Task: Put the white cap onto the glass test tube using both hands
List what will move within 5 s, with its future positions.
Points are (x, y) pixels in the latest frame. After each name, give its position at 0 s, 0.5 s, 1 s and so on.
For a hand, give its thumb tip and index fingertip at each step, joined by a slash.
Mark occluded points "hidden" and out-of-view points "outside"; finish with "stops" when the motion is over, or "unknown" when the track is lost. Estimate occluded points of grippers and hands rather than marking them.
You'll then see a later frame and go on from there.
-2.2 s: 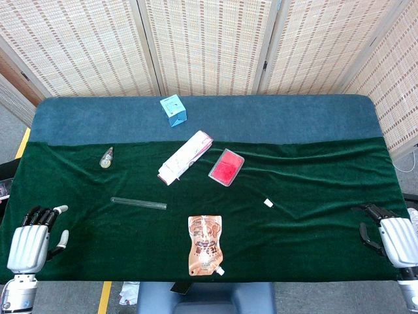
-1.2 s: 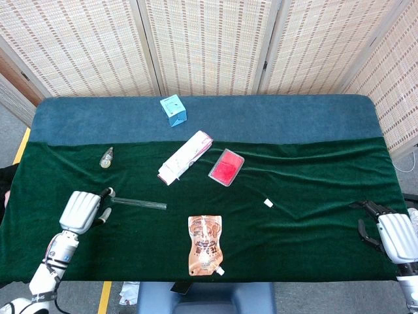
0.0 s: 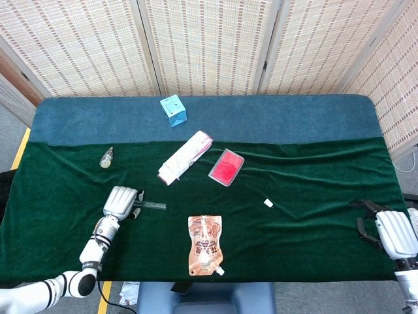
glass test tube: (138, 203) (138, 203) (135, 204) (127, 209) (126, 212) (127, 213) stops
left robot hand: (138, 209)/(140, 200) (138, 207)/(140, 199) (136, 208)/(137, 200) (128, 213)/(129, 205) (127, 215)/(128, 208) (128, 216)/(129, 209) stops
right robot hand: (359, 218)/(349, 204) (356, 217)/(346, 203) (333, 210)/(326, 196) (289, 204)/(277, 192) (276, 204)/(266, 194) (276, 205)/(267, 198) (283, 208)/(273, 202) (289, 203)/(277, 191) (283, 208)/(275, 189) (277, 215)/(273, 191) (278, 214)/(274, 192)

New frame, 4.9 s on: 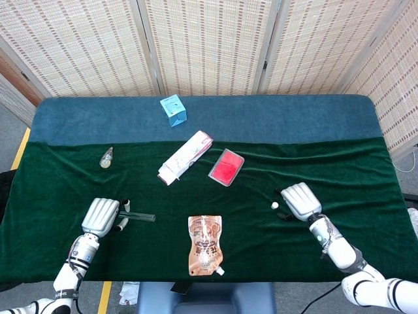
glass test tube: (126, 215) (126, 215) (125, 215) (125, 216) (127, 214) (144, 208) (164, 210) (178, 213) stops
white cap: (275, 205) (275, 205) (275, 205) (275, 205) (271, 204) (252, 200) (222, 204) (204, 209) (204, 211) (201, 212) (198, 212)
left robot hand: (127, 218)/(128, 211) (127, 218)/(128, 211) (126, 219)/(127, 211) (125, 219)/(127, 212) (128, 217)/(129, 210) (145, 213)/(146, 204) (166, 215)/(168, 207) (178, 218)/(180, 210) stops
right robot hand: (278, 215)/(275, 192) (278, 209)/(272, 194) (277, 209)/(272, 196) (276, 209)/(273, 198) (273, 208)/(270, 198) (254, 204)/(252, 193) (225, 209)/(221, 198) (206, 213)/(202, 201) (206, 216)/(202, 203) (204, 217)/(199, 205) (201, 217)/(196, 205)

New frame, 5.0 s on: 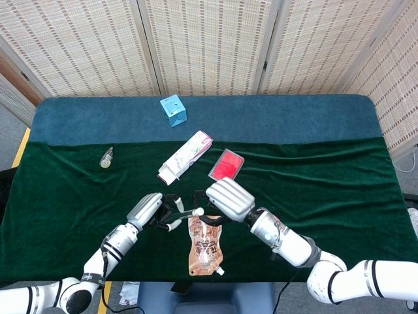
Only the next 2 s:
glass test tube: (178, 216) (177, 215) (167, 211) (157, 208) (157, 207)
white cap: (198, 212) (198, 212) (191, 212) (184, 210) (184, 209)
left robot hand: (180, 220)/(182, 211) (179, 220)/(180, 211) (168, 216)/(169, 208) (158, 212)/(159, 205) (158, 211)/(159, 204)
right robot hand: (201, 217)/(196, 205) (201, 217)/(197, 205) (215, 205)/(198, 183) (245, 197)/(229, 172) (263, 195)/(250, 170)

